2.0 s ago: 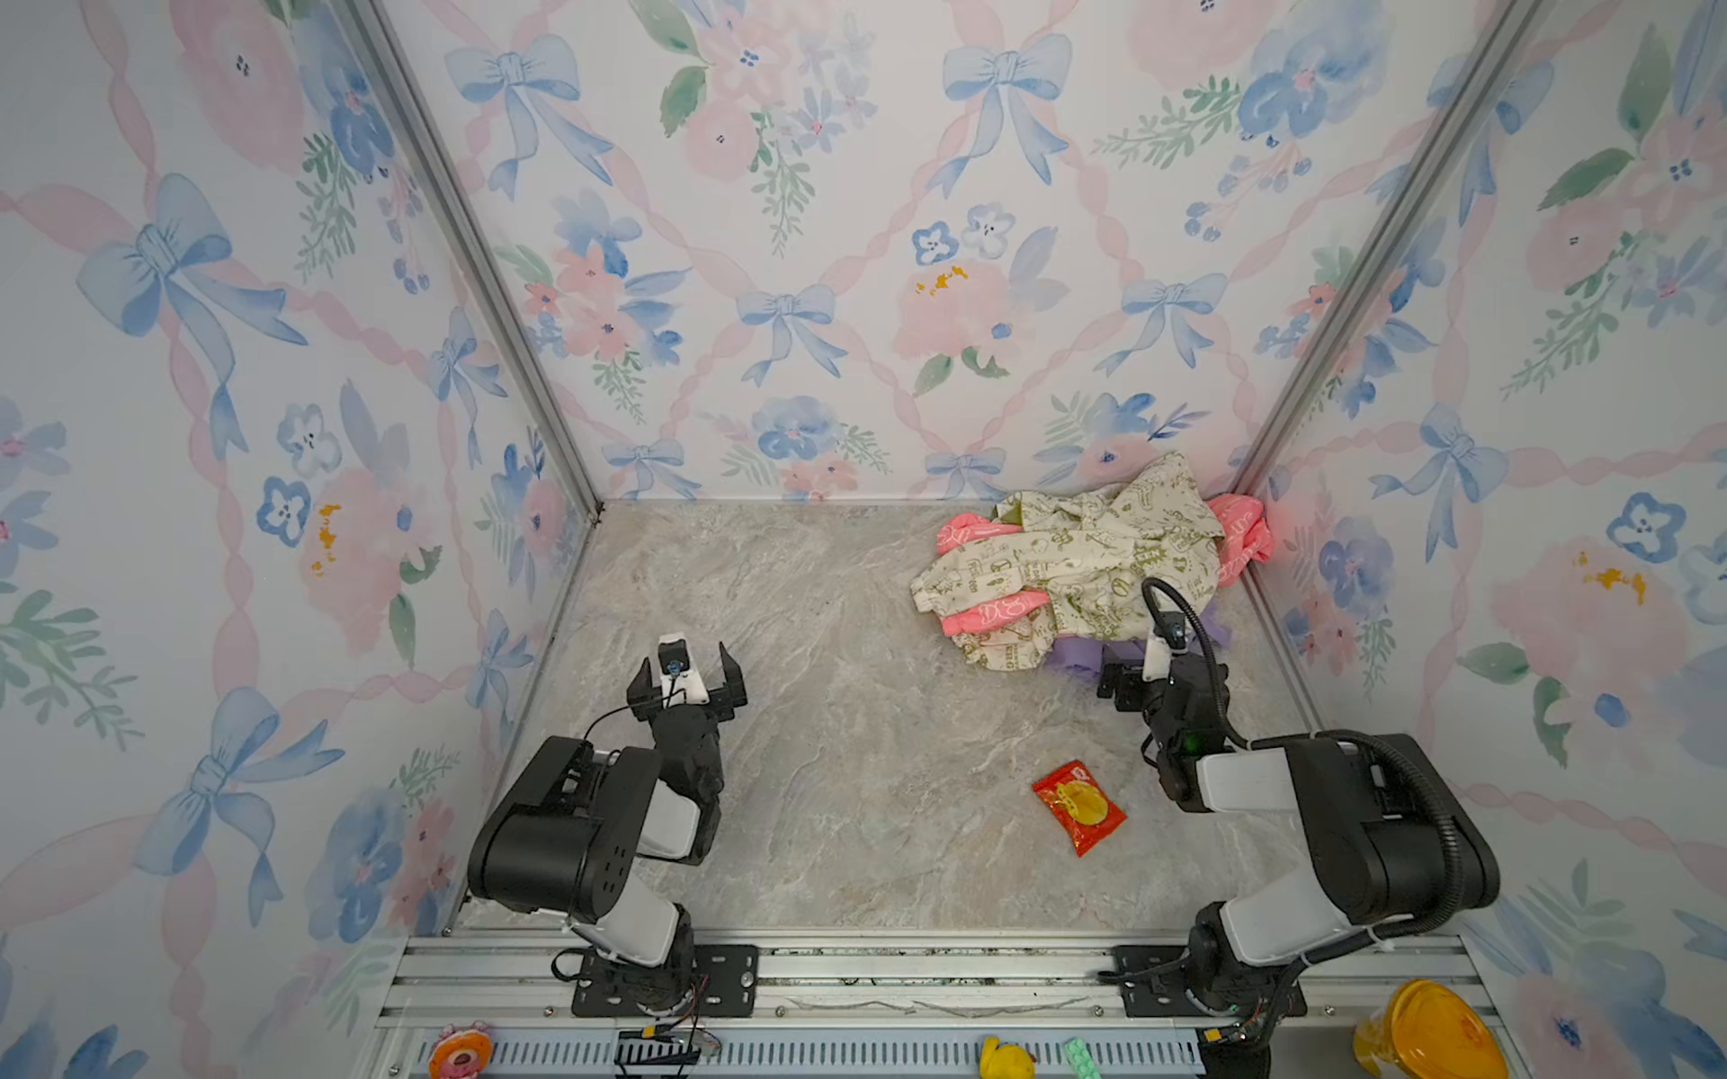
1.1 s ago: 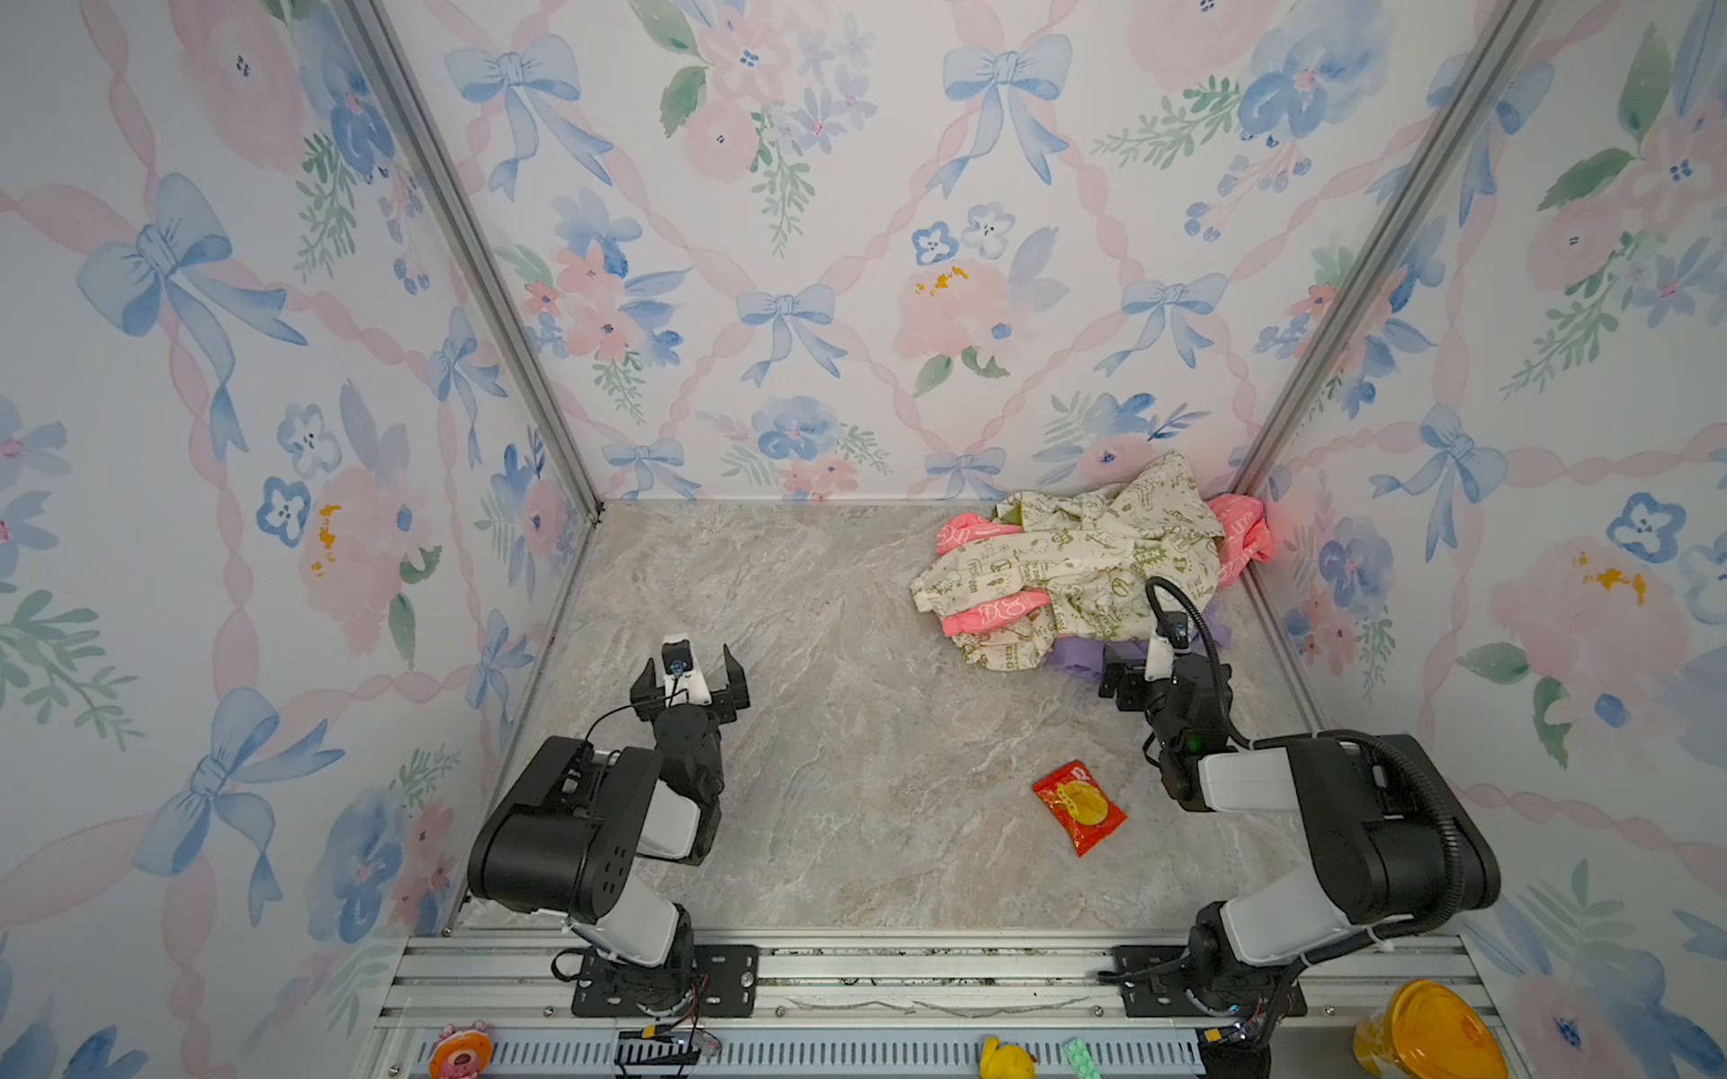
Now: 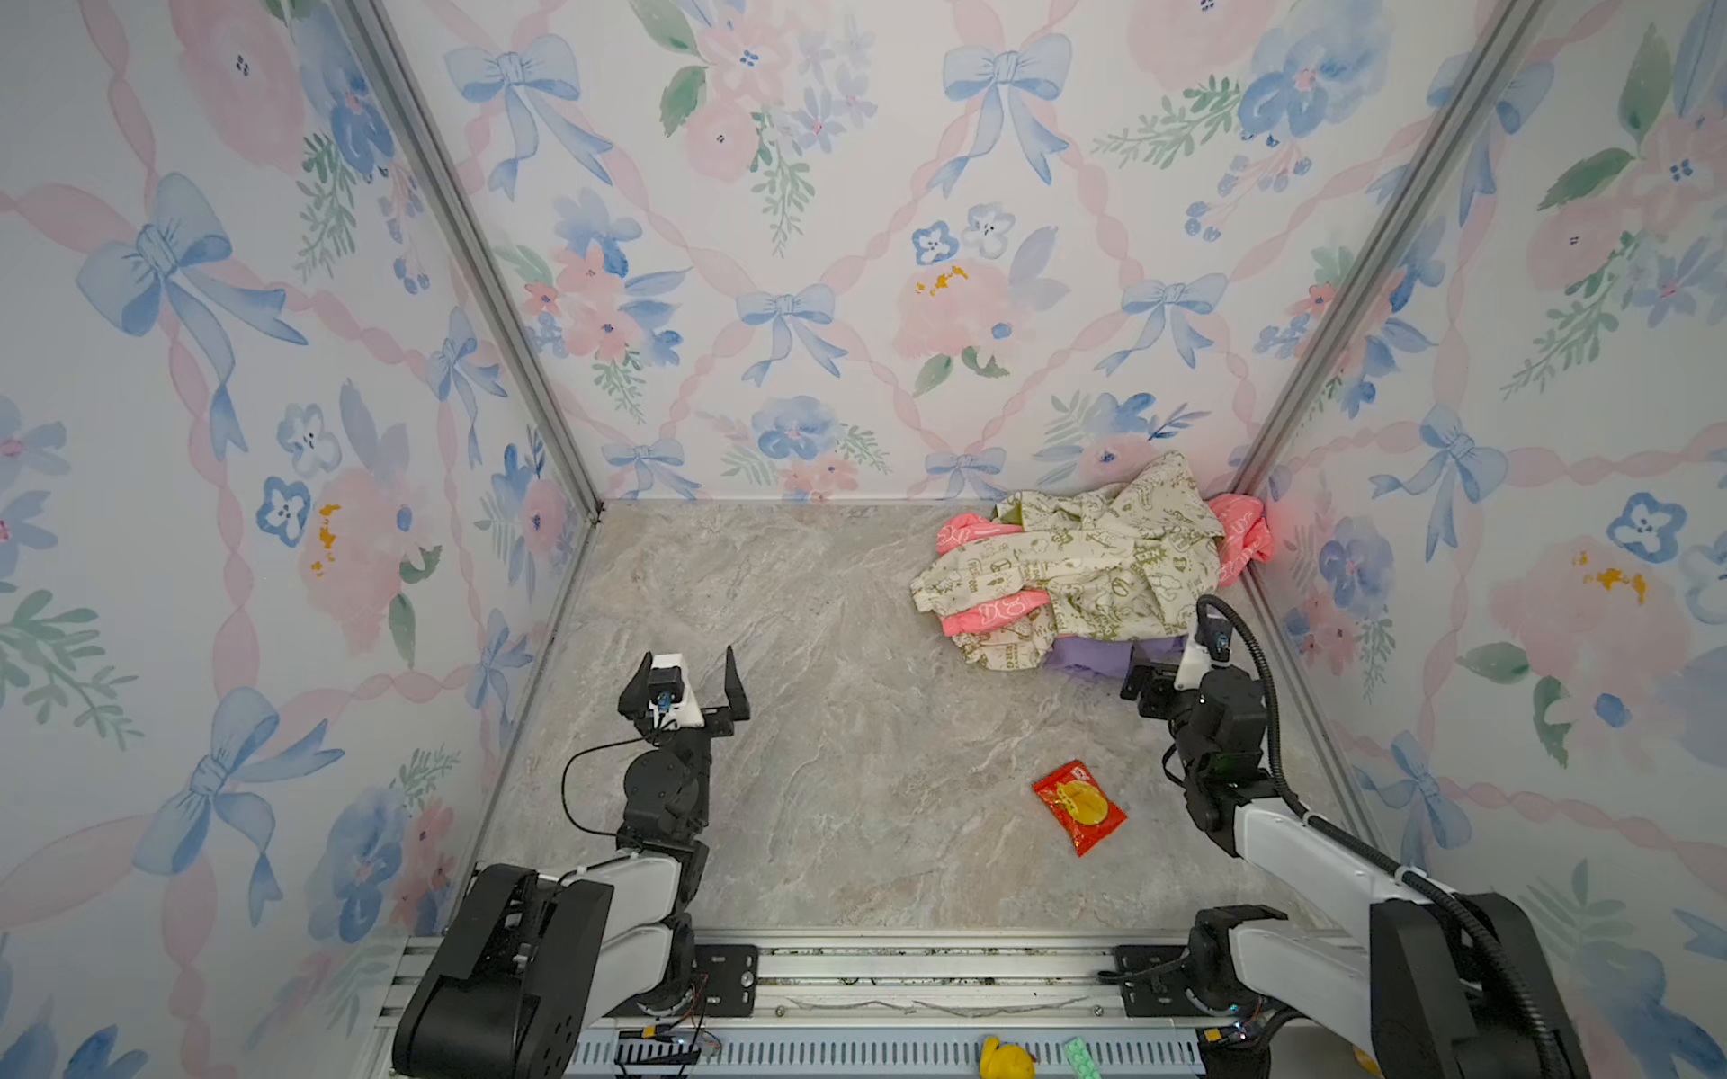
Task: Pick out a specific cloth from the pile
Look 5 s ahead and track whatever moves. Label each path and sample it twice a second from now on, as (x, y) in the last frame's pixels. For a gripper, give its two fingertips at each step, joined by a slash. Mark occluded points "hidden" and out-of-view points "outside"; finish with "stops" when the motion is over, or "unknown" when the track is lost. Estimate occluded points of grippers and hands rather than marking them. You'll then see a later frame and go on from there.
purple cloth: (1128, 637) (1128, 637) (1128, 637) (1128, 637) (1125, 642) (1130, 639) (1131, 629) (1122, 620) (1116, 612) (1104, 610) (1077, 620)
robot's left gripper: (653, 655)/(730, 650) (656, 654)/(733, 651) (656, 654)/(733, 651) (656, 654)/(733, 651) (656, 654)/(733, 650) (696, 599)/(775, 598) (702, 542)/(785, 550) (756, 517)/(835, 546) (773, 501)/(850, 544) (846, 510)/(913, 568) (936, 534)/(992, 596)
robot's right gripper: (1133, 647)/(1204, 656) (1128, 626)/(1184, 643) (1118, 652)/(1141, 678) (1114, 661)/(1119, 671) (1130, 631)/(1131, 633) (1140, 576)/(1142, 577) (1155, 542)/(1157, 543) (1157, 512)/(1158, 513) (1152, 498)/(1153, 499) (1130, 490)/(1132, 491) (1076, 507)/(1078, 508)

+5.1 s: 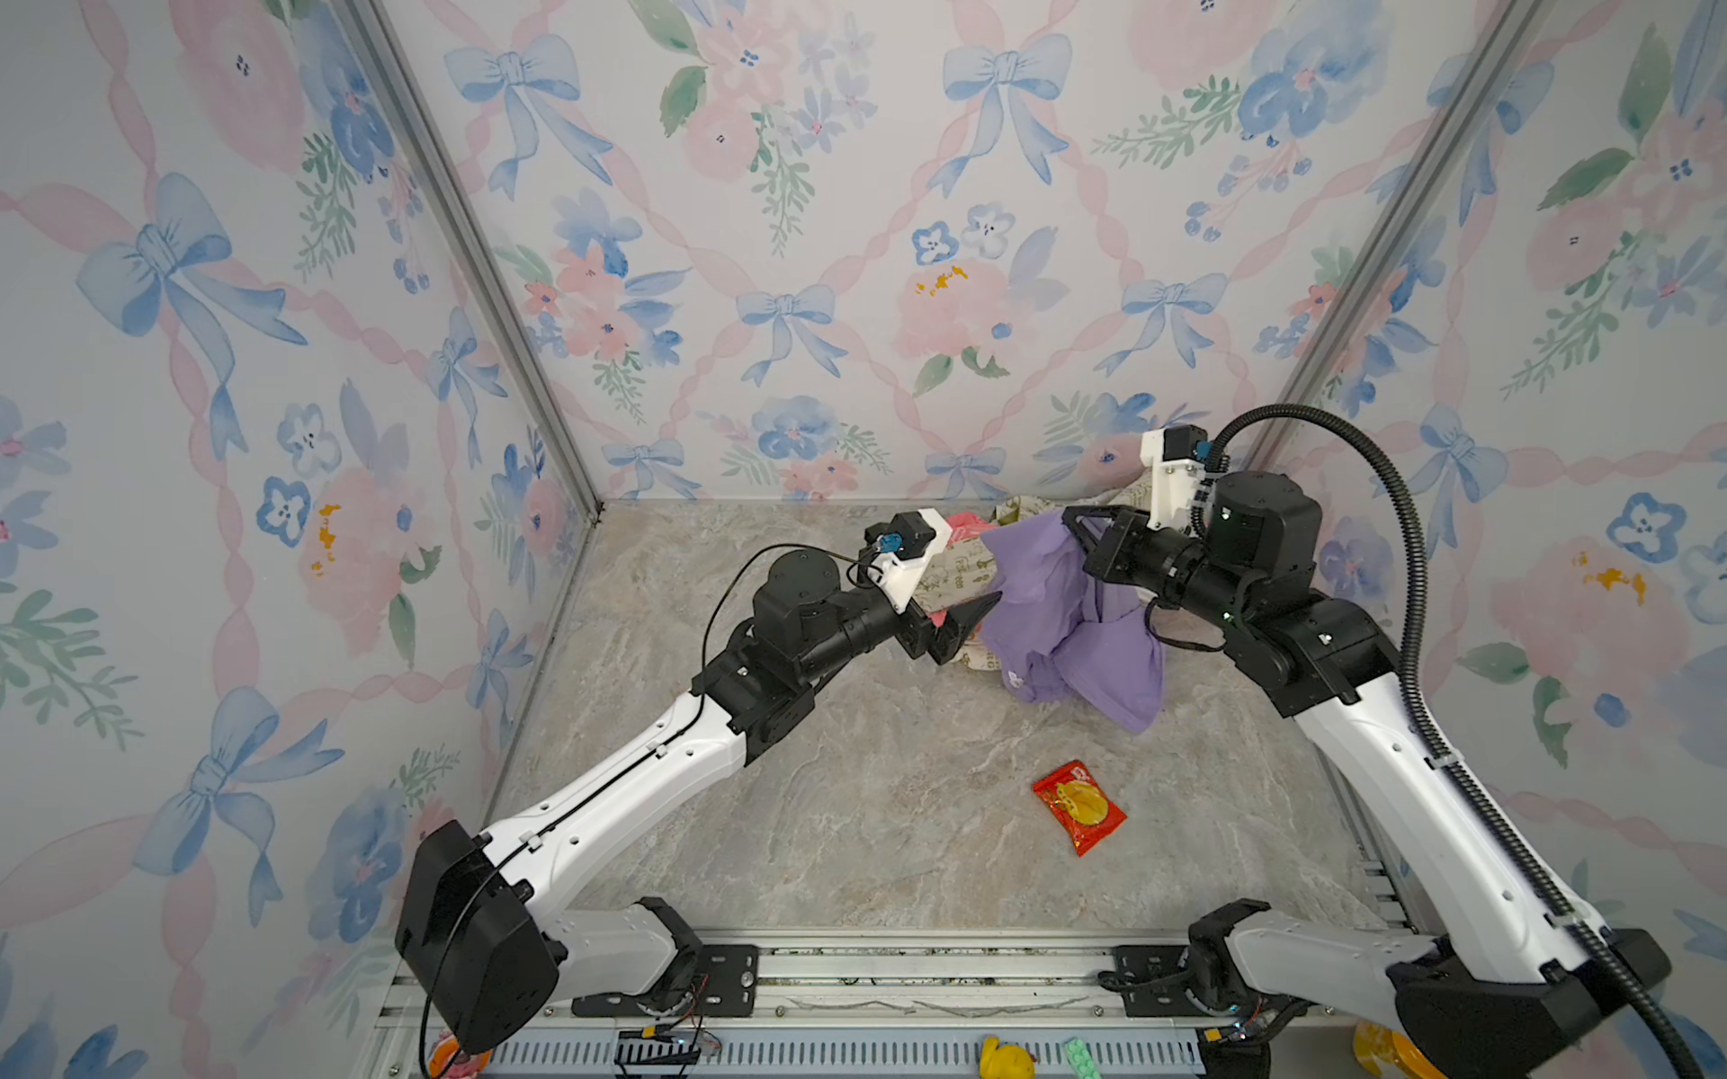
purple cloth: (1071, 623) (1044, 632) (1033, 639) (1028, 632) (1015, 611) (941, 597) (779, 583) (717, 542) (762, 512) (753, 601) (747, 612)
robot's left gripper: (941, 531)/(996, 594) (970, 520)/(1019, 579) (1021, 546)/(1024, 549) (1013, 515)/(1015, 517) (1007, 462)/(1010, 464) (930, 424)/(934, 426) (733, 360)/(738, 361) (695, 360)/(699, 360) (685, 339)/(689, 339) (686, 554)/(689, 553) (696, 672)/(699, 671)
robot's right gripper: (1066, 513)/(1068, 513) (1032, 527)/(1034, 527) (1025, 536)/(1034, 535) (1087, 548)/(1157, 552) (1117, 577)/(1194, 591) (1107, 589)/(1184, 600) (1116, 591)/(1195, 600) (1102, 599)/(1179, 606) (1072, 604)/(1143, 605) (1050, 633)/(1115, 634) (1041, 649)/(1105, 648)

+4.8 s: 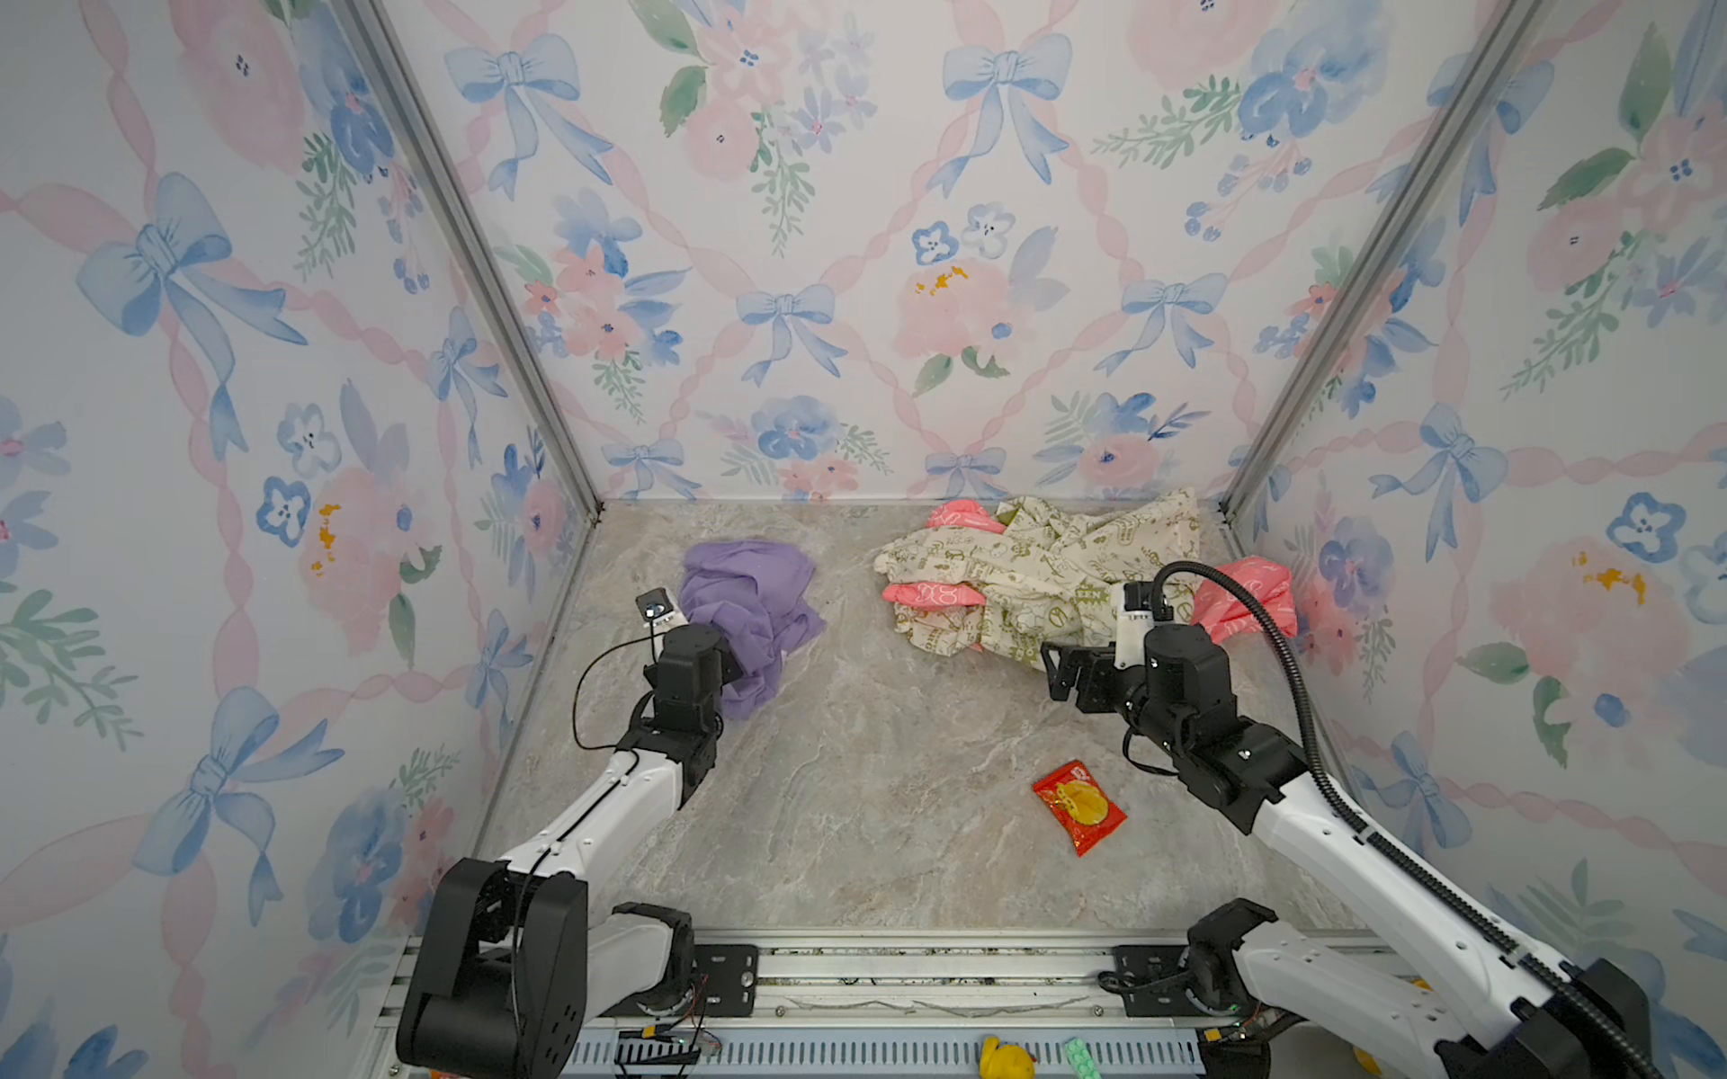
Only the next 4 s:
robot's left gripper: (691, 632)/(694, 631) (695, 710)/(709, 702) (658, 625)/(722, 592) (732, 598)/(790, 576) (739, 632)/(792, 608) (682, 604)/(753, 587) (648, 678)/(724, 663) (654, 674)/(728, 664) (659, 655)/(730, 644)
robot's right gripper: (1043, 647)/(1107, 647) (1038, 651)/(1101, 648) (1061, 652)/(1121, 642) (1063, 659)/(1124, 649) (1066, 674)/(1129, 667) (1102, 665)/(1172, 671) (1140, 662)/(1212, 674) (1100, 665)/(1167, 663) (1111, 642)/(1178, 645)

